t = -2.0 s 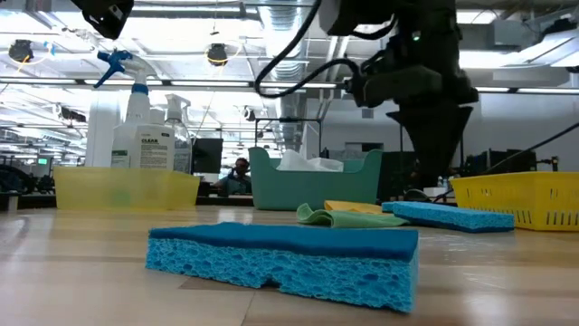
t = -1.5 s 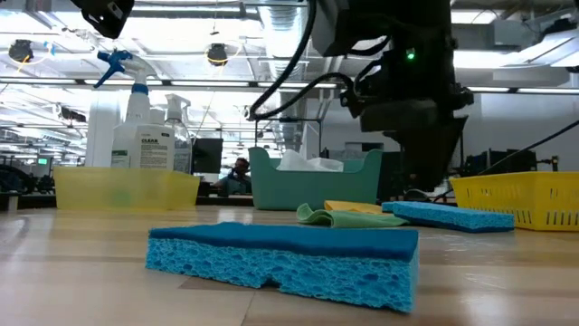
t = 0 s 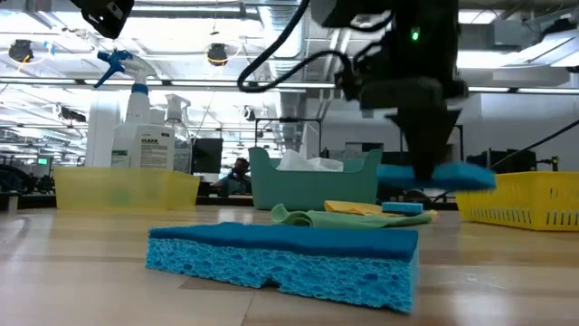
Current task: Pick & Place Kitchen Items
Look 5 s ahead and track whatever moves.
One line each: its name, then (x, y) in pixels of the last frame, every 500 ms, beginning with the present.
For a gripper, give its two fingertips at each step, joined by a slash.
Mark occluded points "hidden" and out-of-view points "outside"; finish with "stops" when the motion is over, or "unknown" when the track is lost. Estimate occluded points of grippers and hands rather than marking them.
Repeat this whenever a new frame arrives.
blue sponge: (434, 177) (481, 120) (529, 114) (526, 147) (519, 177) hidden hidden hidden hidden hidden hidden
robot's right gripper: (423, 177)/(423, 177) (454, 102)/(454, 102) (519, 120)/(519, 120) (508, 148)/(508, 148) (512, 179)/(512, 179) (506, 182)/(508, 181) (506, 181)/(517, 178) (435, 137)/(448, 137) (399, 147)/(407, 147) (402, 193)/(410, 185) (400, 196)/(408, 189)

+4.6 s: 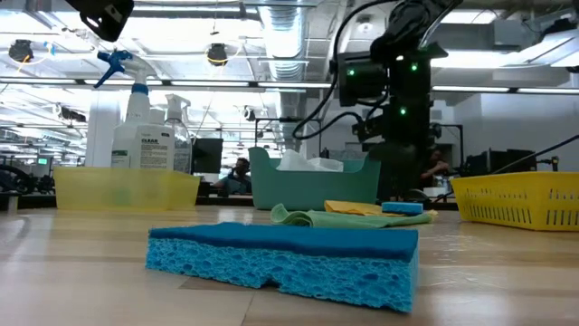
blue sponge: (402, 208) (402, 208) (402, 208) (399, 201) (402, 194) (411, 154) (459, 97) (508, 97) (526, 137) (523, 156) (518, 159)
robot's right gripper: (403, 196)/(411, 187) (399, 197)/(407, 190) (409, 208)/(416, 201) (419, 214)/(420, 212) (420, 206)/(420, 206) (416, 162)/(416, 162) (484, 88)/(484, 88) (556, 105)/(556, 105) (577, 143)/(577, 143) (576, 165)/(576, 165) (572, 165)/(572, 165)

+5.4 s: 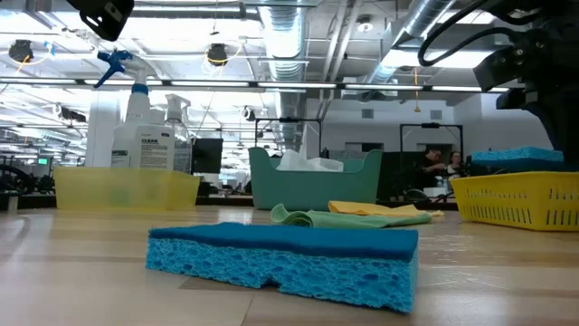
blue sponge: (518, 159) (531, 168) hidden hidden hidden hidden hidden hidden hidden hidden hidden
yellow cloth: (381, 209) (381, 209) (381, 209) (381, 209) (381, 209) (381, 209) (381, 209) (381, 209) (377, 209) (370, 209) (367, 209)
robot's right gripper: (571, 165)/(571, 165) (568, 165)/(559, 165) (575, 161)/(561, 160) (507, 120)/(499, 124) (401, 55)/(402, 68) (385, 73)/(390, 82) (390, 133)/(400, 135) (388, 196)/(401, 194) (384, 223)/(397, 221) (384, 224)/(391, 223) (388, 225)/(390, 225)

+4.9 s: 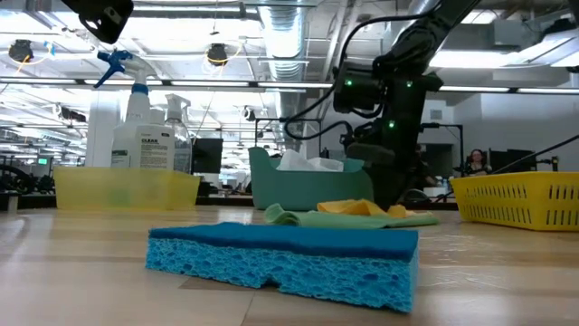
yellow cloth: (367, 209) (369, 195) (361, 151) (344, 110) (339, 106) (341, 117) (344, 141) (345, 150) (345, 150) (338, 154) (326, 159)
robot's right gripper: (387, 225)/(390, 224) (391, 214)/(391, 214) (366, 135)/(366, 135) (344, 98)/(344, 98) (342, 100)/(342, 100) (351, 108)/(351, 108) (352, 137)/(352, 137) (354, 142)/(354, 142) (354, 141)/(354, 141) (353, 141)/(355, 141) (351, 140)/(360, 143)

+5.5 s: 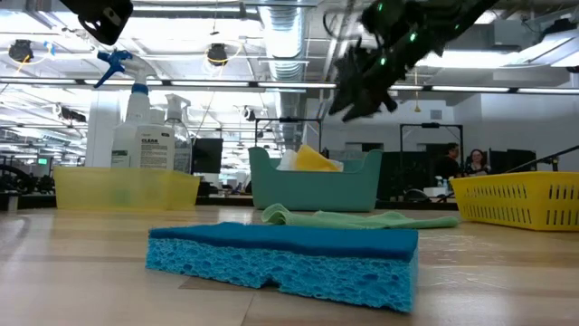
green cloth: (355, 219) (355, 219) (355, 219) (355, 219) (355, 219) (355, 219) (355, 219) (355, 219) (355, 219) (352, 219) (339, 219)
robot's left gripper: outside outside outside outside outside outside outside outside outside outside (163, 4)/outside
robot's right gripper: (329, 112)/(342, 118) (353, 20)/(358, 41) outside outside outside/(396, 18) (356, 108)/(371, 118) (335, 164)/(357, 170) (338, 178)/(363, 189) (341, 192)/(366, 201) (341, 221)/(367, 227) (343, 221)/(354, 223)

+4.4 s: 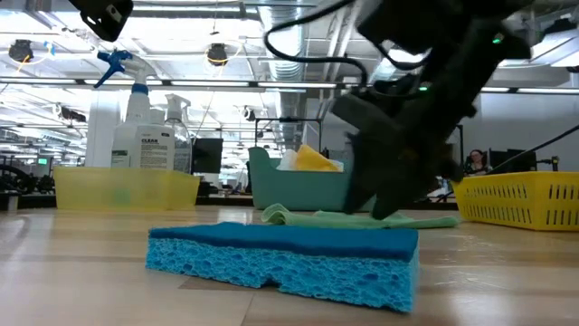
green cloth: (355, 219) (340, 219) (334, 218) (304, 209) (274, 200) (276, 175) (278, 150) (283, 119) (301, 67) (317, 76) (318, 96)
robot's left gripper: outside outside (166, 9)/outside stops
robot's right gripper: (346, 213)/(372, 220) (339, 220)/(356, 223) (346, 219)/(347, 219) (326, 205)/(326, 205) (288, 177)/(288, 177) (281, 108)/(281, 108) (282, 101)/(282, 101) (286, 68)/(286, 68) (308, 20)/(308, 20) (313, 39)/(313, 39) (317, 64)/(317, 64)

